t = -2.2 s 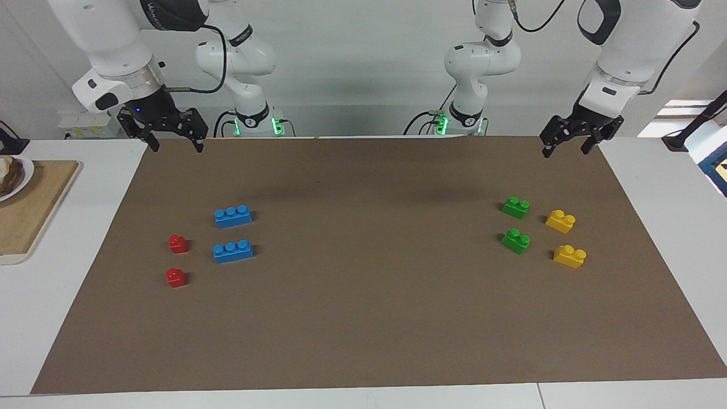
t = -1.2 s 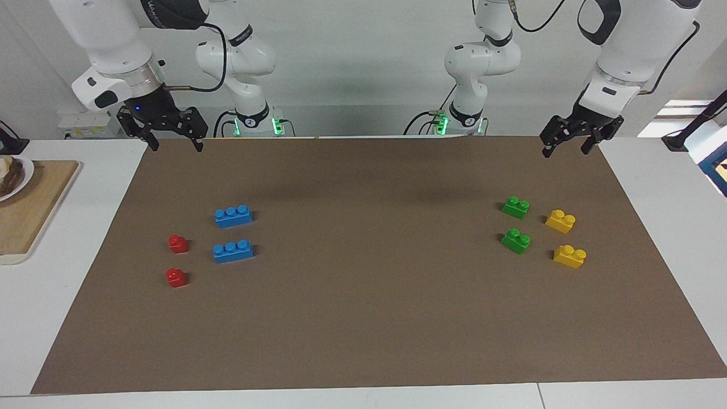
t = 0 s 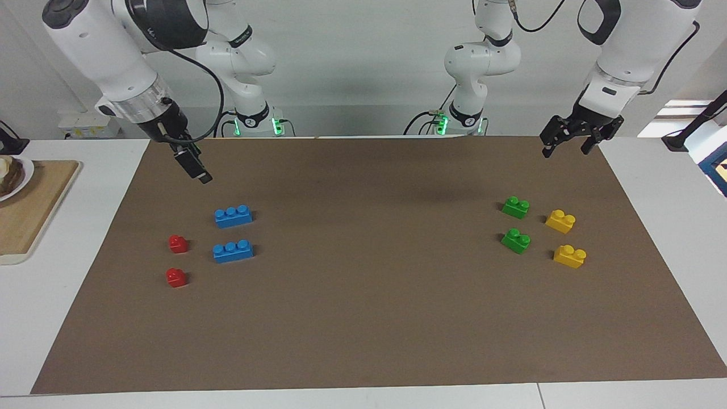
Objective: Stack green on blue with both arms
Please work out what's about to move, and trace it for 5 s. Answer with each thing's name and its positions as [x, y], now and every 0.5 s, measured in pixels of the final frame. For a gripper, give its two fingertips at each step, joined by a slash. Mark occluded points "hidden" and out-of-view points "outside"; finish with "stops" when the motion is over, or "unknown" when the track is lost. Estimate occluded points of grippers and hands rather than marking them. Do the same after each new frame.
long blue brick: [233, 252] [233, 252] [233, 252] [233, 252] [233, 252] [233, 252] [233, 252] [235, 253] [268, 246] [316, 243] [353, 244]
robot's left gripper: [548, 154]/[584, 151] [553, 162]/[581, 150] [549, 181]/[564, 161] [536, 207]/[547, 185] [526, 225]/[537, 203] [520, 237]/[529, 215] [516, 246]/[525, 224] [514, 249]/[522, 226] [515, 252]/[523, 229] [515, 252]/[521, 236] [517, 252]/[520, 244]
robot's right gripper: [198, 163]/[200, 190] [197, 190]/[194, 220] [210, 212]/[211, 242] [202, 228]/[205, 256] [208, 240]/[211, 267] [217, 243]/[220, 270] [223, 245]/[224, 271] [226, 255]/[228, 264] [246, 250]/[246, 261] [318, 243]/[318, 254] [348, 244]/[349, 254]

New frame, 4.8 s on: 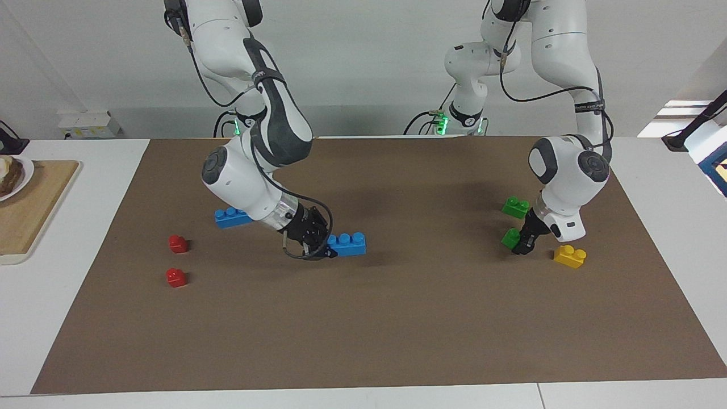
long blue brick: [346, 244] [360, 244] [367, 244] [375, 243] stops
green brick: [515, 240] [514, 241] [496, 230] [458, 210] [426, 204] [402, 208] [393, 219] [385, 228] [381, 232] stops
robot's left gripper: [517, 252]/[520, 241] [516, 253]/[519, 245] [506, 242]/[506, 233] [462, 220]/[462, 210] [432, 212]/[431, 202] [407, 217]/[405, 208] [398, 233]/[395, 223] [391, 238]/[388, 229] [386, 239]/[383, 230] [387, 243]/[385, 234] [387, 245]/[385, 236]
robot's right gripper: [339, 245]/[339, 256] [352, 244]/[353, 255] [355, 243]/[356, 253] [366, 243]/[367, 253] stops

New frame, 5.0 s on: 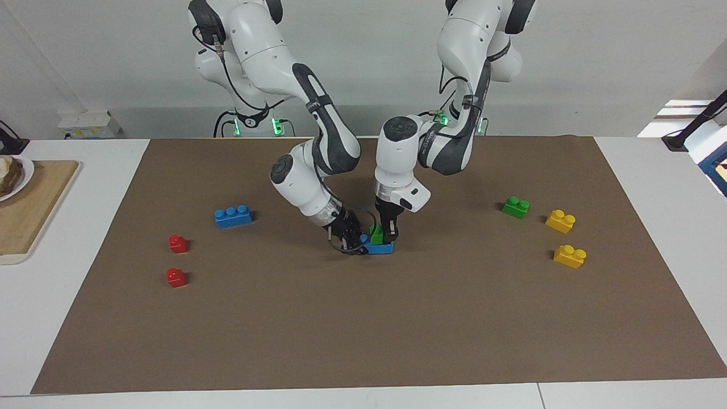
robot's left gripper: [386, 245]/[385, 236] [392, 252]/[388, 232] [412, 238]/[409, 213] [453, 249]/[450, 222] [485, 255]/[488, 228] [519, 244]/[529, 218] [539, 220]/[562, 201] [554, 185]/[585, 176] [557, 161]/[593, 156] [558, 154]/[595, 150] [555, 155]/[591, 151]
robot's right gripper: [366, 244]/[366, 254] [366, 244]/[366, 254] [361, 241]/[360, 264] [336, 247]/[335, 271] [292, 251]/[302, 272] [258, 257]/[281, 270] [231, 230]/[264, 234] [182, 175]/[222, 173] [163, 159]/[201, 159] [157, 161]/[197, 161] [154, 164]/[195, 165]

